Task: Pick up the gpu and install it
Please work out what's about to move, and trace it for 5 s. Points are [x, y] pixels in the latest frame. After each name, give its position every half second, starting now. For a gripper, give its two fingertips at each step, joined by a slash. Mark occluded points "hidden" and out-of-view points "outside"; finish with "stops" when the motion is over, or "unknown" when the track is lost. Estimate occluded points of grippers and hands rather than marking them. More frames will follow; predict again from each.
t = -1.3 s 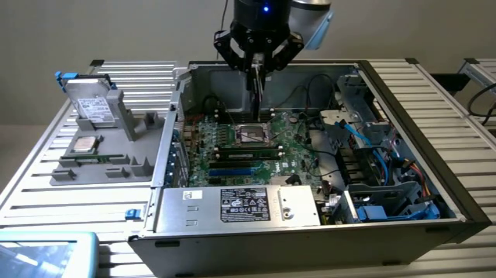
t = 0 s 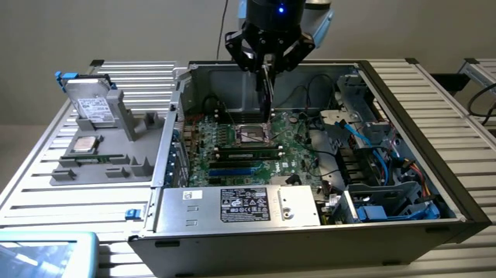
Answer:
graphics card with black cooler: [265, 90] [264, 90] [263, 90] [262, 90] [260, 89] [258, 89] [257, 88] [255, 88] [253, 88] stops
gripper: [267, 85]/[257, 85] [266, 85]/[256, 86] [265, 85]/[255, 86] [263, 85]/[254, 87] [262, 86]/[253, 88] [261, 86]/[252, 89] [259, 86]/[251, 89] [258, 87]/[250, 90] stops

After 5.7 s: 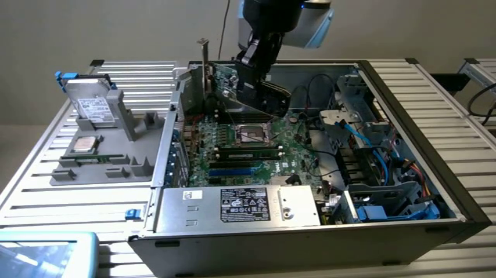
graphics card with black cooler: [248, 88] [248, 89] [249, 90] [251, 92] [251, 94] [251, 97] [251, 100] [251, 102] stops
gripper: [254, 89]/[250, 95] [256, 90]/[252, 96] [257, 90]/[255, 97] [258, 91]/[257, 97] [259, 92]/[258, 98] [258, 93]/[259, 100] [258, 96]/[259, 102] [258, 98]/[260, 104] stops

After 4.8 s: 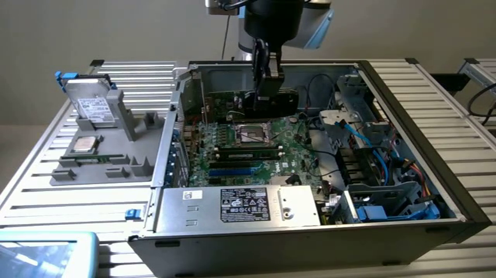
graphics card with black cooler: [250, 104] [250, 104] [249, 105] [245, 105] [240, 107] [236, 108] [234, 111] [233, 114] [232, 117] [231, 122] [231, 128]
gripper: [258, 101]/[260, 107] [258, 101]/[259, 107] [257, 101]/[258, 108] [254, 102]/[255, 109] [249, 103]/[250, 109] [245, 104]/[246, 110] [243, 108]/[244, 114] [243, 109]/[244, 116] [241, 112]/[242, 119] [241, 118]/[242, 124] [241, 124]/[242, 130]

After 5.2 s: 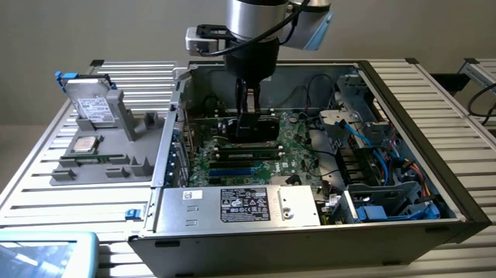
graphics card with black cooler: [231, 130] [231, 134] [231, 138] [230, 142] [230, 146] [230, 149] [229, 151] [228, 153] [226, 155] stops
gripper: [242, 127]/[242, 134] [242, 134]/[243, 141] [242, 139]/[243, 146] [242, 141]/[242, 148] [242, 142]/[242, 149] [241, 144]/[242, 151] [241, 145]/[242, 153] [241, 148]/[241, 155] [240, 150]/[240, 158] stops

